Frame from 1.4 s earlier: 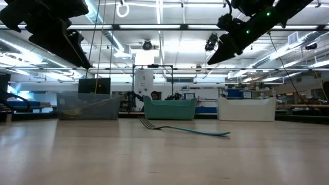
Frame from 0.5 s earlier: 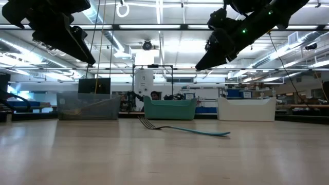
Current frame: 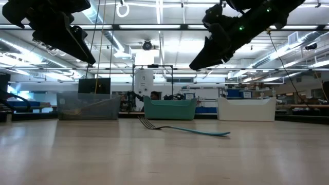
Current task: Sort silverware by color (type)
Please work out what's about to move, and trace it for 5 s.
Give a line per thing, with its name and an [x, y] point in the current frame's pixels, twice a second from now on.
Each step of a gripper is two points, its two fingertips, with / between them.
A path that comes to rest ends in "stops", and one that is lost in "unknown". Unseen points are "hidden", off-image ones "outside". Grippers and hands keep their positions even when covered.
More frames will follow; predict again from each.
robot's left gripper: [93, 63]/[87, 60] [93, 63]/[87, 59] [94, 62]/[87, 59] [94, 62]/[88, 58] [95, 61]/[90, 56] stops
robot's right gripper: [190, 67]/[193, 69] [170, 61]/[173, 62] [163, 51]/[167, 54] [164, 44]/[168, 48] [162, 53]/[167, 57] [147, 67]/[154, 69] [139, 70]/[147, 72] [136, 48]/[144, 53] [142, 43]/[149, 47] [141, 73]/[150, 75] [147, 102]/[155, 103]

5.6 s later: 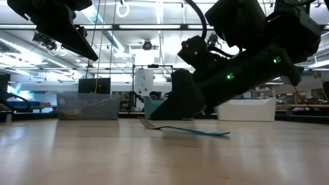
fork with teal handle: [184, 129] [184, 129] [183, 129] [180, 128] [176, 124] [176, 108] [178, 90] [184, 80] [199, 72] [209, 74] [218, 79]
robot's right gripper: [152, 116]/[162, 115] [152, 126]/[163, 125] [156, 126]/[164, 126] [156, 129]/[157, 129] [155, 127]/[156, 127] [156, 110]/[156, 110] [159, 90]/[160, 90] [165, 80]/[165, 80] [183, 73]/[183, 73] [195, 78]/[195, 78] [206, 82]/[206, 82]

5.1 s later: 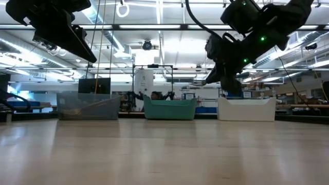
fork with teal handle: [220, 80] [227, 81] [234, 83] [236, 86] [241, 92] [247, 99] hidden hidden hidden hidden hidden
robot's left gripper: [95, 61]/[89, 57] [95, 61]/[89, 57] [95, 61]/[89, 57] [95, 60]/[90, 57] [95, 61]/[90, 57] [96, 60]/[91, 56] [97, 59]/[92, 55] [96, 59]/[92, 55] [96, 50]/[92, 45] [95, 41]/[91, 37] [90, 44]/[88, 41]
robot's right gripper: [207, 82]/[207, 81] [215, 86]/[215, 86] [224, 84]/[225, 83] [225, 86]/[226, 85] [231, 92]/[232, 91] [235, 99]/[236, 99] [236, 104]/[236, 104] [236, 107]/[238, 105] [230, 97]/[233, 95] [228, 83]/[231, 83] [232, 63]/[234, 65]

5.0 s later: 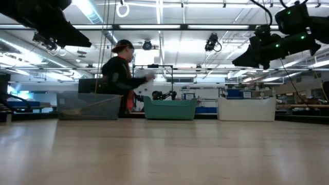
robot's left gripper: [90, 44]/[88, 41] [91, 51]/[90, 47] [87, 53]/[86, 50] [86, 55]/[84, 52] [86, 54]/[85, 50] stops
robot's right gripper: [232, 63]/[234, 65] [240, 42]/[241, 45] [250, 45]/[252, 48] [248, 60]/[249, 63] stops

